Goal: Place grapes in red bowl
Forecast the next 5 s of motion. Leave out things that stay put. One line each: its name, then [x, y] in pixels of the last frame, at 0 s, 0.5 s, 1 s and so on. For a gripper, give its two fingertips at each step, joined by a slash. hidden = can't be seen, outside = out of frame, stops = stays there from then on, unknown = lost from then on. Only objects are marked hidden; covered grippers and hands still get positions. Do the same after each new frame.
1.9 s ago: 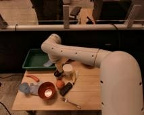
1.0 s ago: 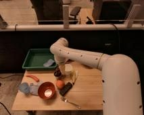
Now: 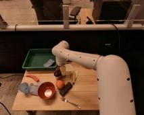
bunch of dark red grapes: [59, 71] [58, 72] [57, 71] [56, 69] [51, 67] [46, 67] [43, 71] [42, 75] [42, 79] [43, 82] [44, 83]
robot's right gripper: [62, 74]/[57, 63] [61, 72]/[59, 68] [59, 70]/[59, 69] [57, 66]/[56, 65] [52, 63]/[52, 62] [46, 62]/[46, 62] [44, 65]/[43, 64] [41, 69]/[40, 69] [41, 74]/[40, 74] [43, 77]/[42, 77] [44, 79]/[43, 78]

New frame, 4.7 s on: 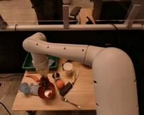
bunch of dark red grapes: [44, 83] [44, 83] [45, 84] [46, 87] [48, 91] stops
robot's right gripper: [43, 78]/[42, 77] [44, 79]/[43, 79] [46, 80]/[41, 79] [51, 80]/[37, 78] [52, 80]/[35, 78] stops

